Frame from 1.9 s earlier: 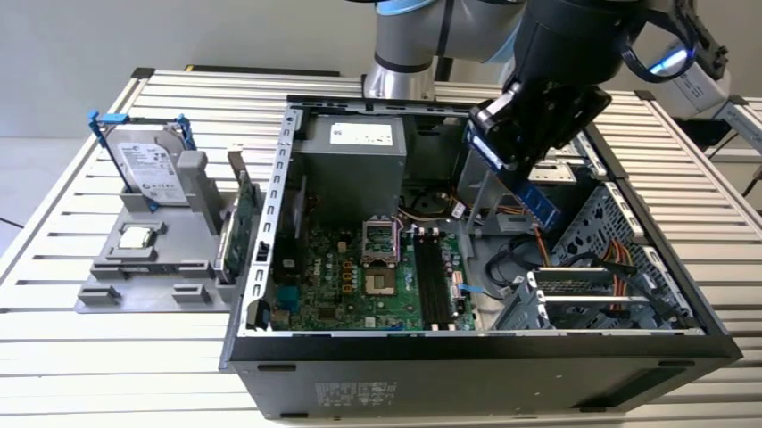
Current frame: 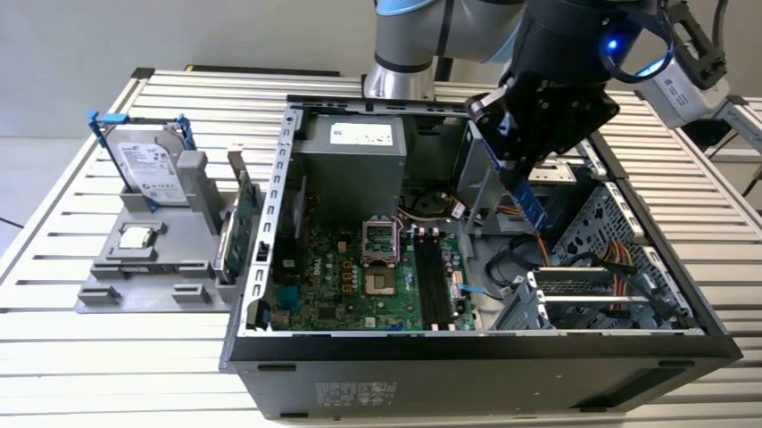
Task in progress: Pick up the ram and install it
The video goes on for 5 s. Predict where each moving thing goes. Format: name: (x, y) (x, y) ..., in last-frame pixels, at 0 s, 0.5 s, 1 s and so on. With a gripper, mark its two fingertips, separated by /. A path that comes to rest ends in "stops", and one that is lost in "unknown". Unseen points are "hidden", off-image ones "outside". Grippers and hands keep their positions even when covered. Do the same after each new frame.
blue RAM stick: (513, 183) (513, 183) (513, 184) (512, 185) (512, 187) (511, 188) (510, 189) (509, 191) (507, 193) stops

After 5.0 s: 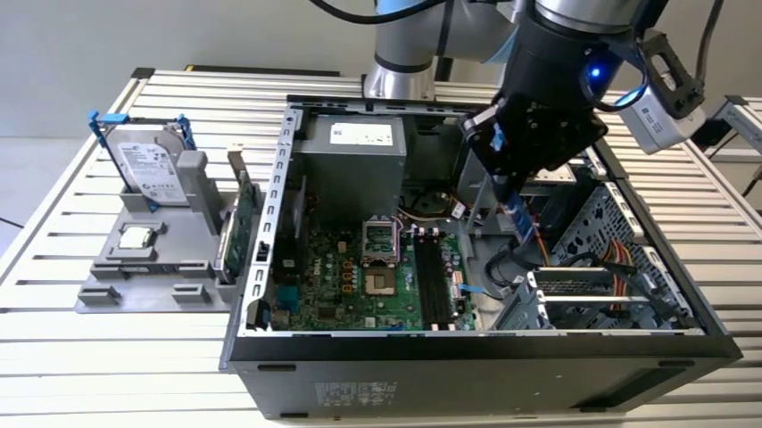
blue RAM stick: (506, 197) (505, 199) (504, 201) (502, 203) (502, 206) (501, 209) (500, 211) (499, 213) (498, 215) stops
gripper: (504, 196)/(504, 196) (504, 198)/(504, 198) (502, 200)/(502, 200) (501, 203)/(501, 203) (500, 205)/(500, 205) (499, 207)/(499, 207) (498, 209)/(498, 209) (497, 211)/(497, 211) (496, 214)/(496, 214) stops

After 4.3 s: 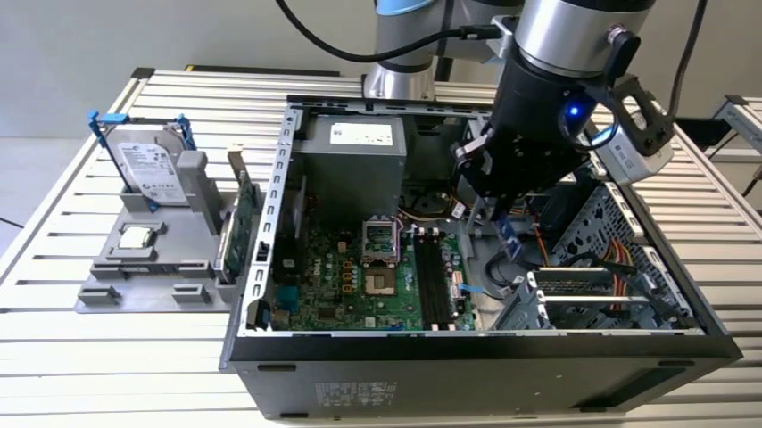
blue RAM stick: (498, 216) (497, 218) (496, 220) (495, 221) (494, 223) (494, 225) (493, 228) (491, 230) (489, 233) stops
gripper: (495, 214)/(495, 214) (495, 216)/(495, 216) (494, 218)/(494, 218) (493, 220)/(493, 220) (492, 221)/(492, 221) (492, 223)/(492, 223) (490, 226)/(490, 226) (489, 228)/(489, 228) (487, 231)/(487, 231) stops

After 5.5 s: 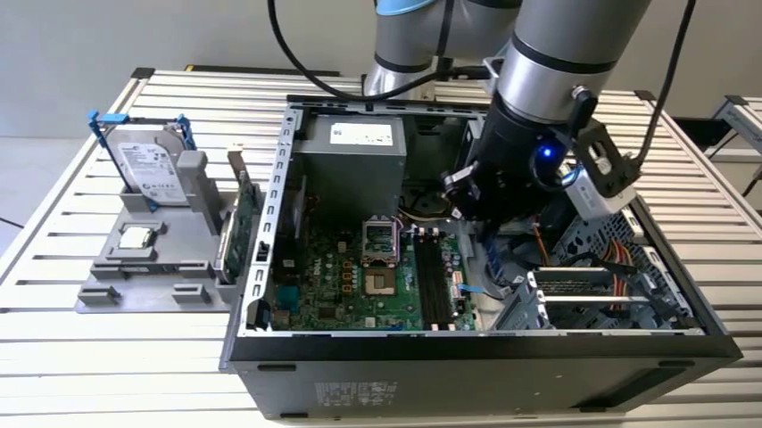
blue RAM stick: (486, 239) (482, 242) (479, 245) (476, 248) (473, 251) (470, 253) (467, 255) stops
gripper: (484, 236)/(484, 236) (482, 239)/(482, 239) (479, 242)/(479, 242) (474, 244)/(474, 244) (470, 246)/(470, 246) (467, 248)/(467, 248) (465, 249)/(465, 249) stops

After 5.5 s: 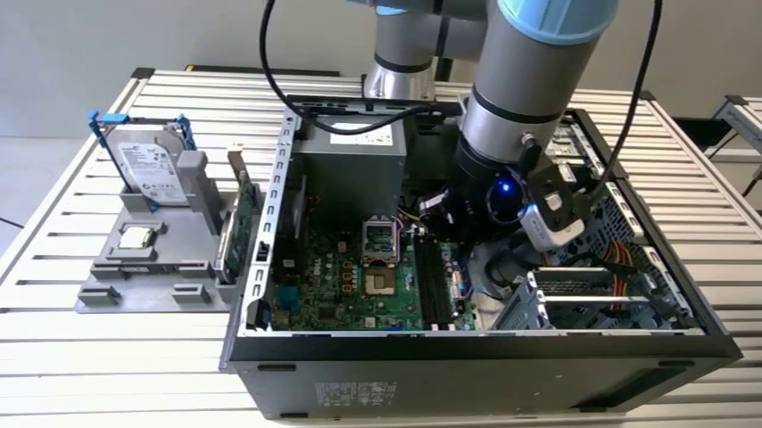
blue RAM stick: (462, 263) (460, 266) (459, 268) (457, 270) (456, 272) (455, 274) (454, 276) (453, 277) stops
gripper: (460, 255)/(460, 255) (459, 258)/(459, 258) (458, 259)/(458, 259) (456, 261)/(456, 261) (455, 263)/(455, 263) (453, 265)/(453, 265) (451, 267)/(451, 267) (451, 268)/(451, 268) stops

